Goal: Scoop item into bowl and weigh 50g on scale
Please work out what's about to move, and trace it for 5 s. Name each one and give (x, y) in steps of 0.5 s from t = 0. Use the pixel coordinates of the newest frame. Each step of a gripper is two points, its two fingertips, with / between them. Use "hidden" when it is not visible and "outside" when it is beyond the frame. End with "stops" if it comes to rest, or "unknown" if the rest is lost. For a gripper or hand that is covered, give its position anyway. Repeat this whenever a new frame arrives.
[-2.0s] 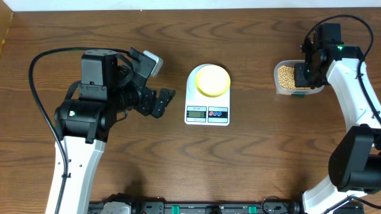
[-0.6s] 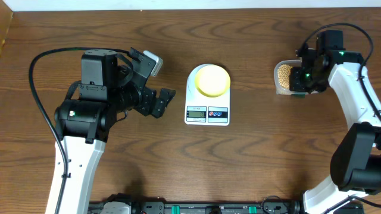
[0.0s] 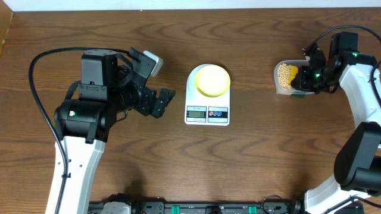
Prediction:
yellow measuring scoop: (294, 74) (293, 74) (294, 75) (296, 76) (298, 77) (299, 77) (301, 75) (299, 73) (298, 71) (294, 68) (281, 64)
robot's right gripper: (292, 84)/(292, 84) (291, 84)/(291, 84) (295, 84)/(295, 84) (299, 84)/(299, 84) (303, 88)/(303, 88) (305, 85)/(305, 85) (309, 83)/(309, 83) (308, 81)/(308, 81) (307, 80)/(307, 80) (304, 76)/(304, 76) (290, 74)/(290, 74)

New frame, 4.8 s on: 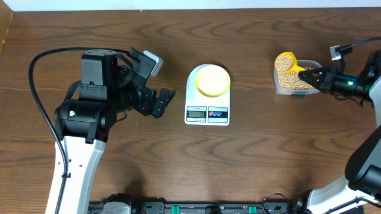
yellow measuring scoop: (290, 65) (266, 63) (243, 62) (223, 67) (223, 68) (221, 68) (221, 65) (221, 65) (220, 63) (218, 60) (218, 58)
robot's right gripper: (298, 74)/(298, 74) (278, 73)/(278, 73) (253, 70)/(253, 70) (234, 75)/(234, 75) (232, 76)/(232, 76) (232, 75)/(232, 75) (233, 72)/(233, 72) (233, 72)/(233, 72) (233, 72)/(233, 72) (232, 70)/(232, 70) (232, 63)/(232, 63)

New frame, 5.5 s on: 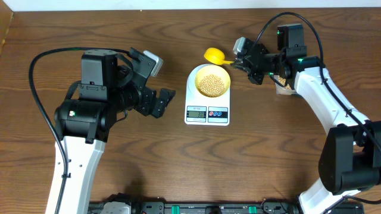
yellow measuring scoop: (218, 57) (218, 56) (228, 23) (281, 35) (302, 49) (299, 64) (296, 73) (297, 74) (292, 75) (296, 78) (301, 80)
robot's right gripper: (232, 64)/(232, 64) (232, 62)/(232, 62) (240, 35)/(240, 35) (298, 37)/(298, 37) (301, 61)/(301, 61) (298, 76)/(298, 76) (300, 85)/(300, 85) (298, 90)/(298, 90) (291, 91)/(291, 91) (297, 90)/(297, 90) (306, 88)/(306, 88)

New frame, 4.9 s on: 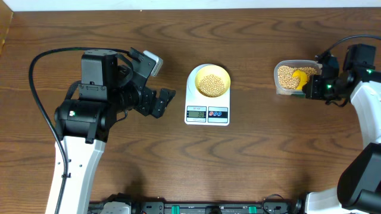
yellow measuring scoop: (299, 80) (307, 80) (308, 76) (301, 78) (296, 79) (293, 78) (295, 79) (301, 79) (301, 72) (298, 66) (277, 60)
robot's right gripper: (304, 89)/(304, 89) (312, 88)/(312, 88) (312, 85)/(312, 85) (306, 92)/(306, 92) (297, 92)/(297, 92) (295, 92)/(295, 92) (299, 91)/(299, 91) (306, 90)/(306, 90) (310, 85)/(310, 85) (307, 79)/(307, 79) (284, 72)/(284, 72)

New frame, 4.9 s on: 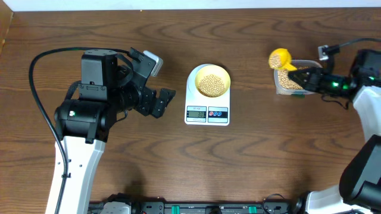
yellow measuring scoop: (283, 61) (253, 56) (233, 60) (222, 62) (222, 62) (222, 64) (222, 66) (223, 70) stops
robot's right gripper: (289, 74)/(289, 74) (259, 69)/(259, 69) (236, 73)/(236, 73) (231, 74)/(231, 74) (232, 74)/(232, 74) (232, 76)/(232, 76) (233, 76)/(233, 76) (234, 81)/(234, 81) stops

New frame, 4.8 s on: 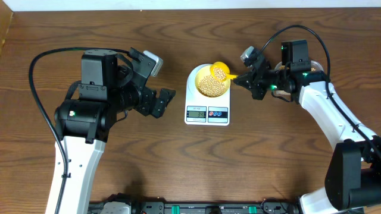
yellow measuring scoop: (223, 72) (223, 71) (223, 70) (223, 70) (223, 70) (223, 71) (220, 68) (223, 63) (243, 50) (282, 46) (304, 62)
robot's right gripper: (235, 80)/(235, 80) (236, 79)/(236, 79) (236, 78)/(236, 78) (236, 78)/(236, 78) (236, 78)/(236, 78) (236, 78)/(236, 78) (235, 75)/(235, 75) (232, 74)/(232, 74) (249, 60)/(249, 60) (295, 54)/(295, 54) (311, 72)/(311, 72)

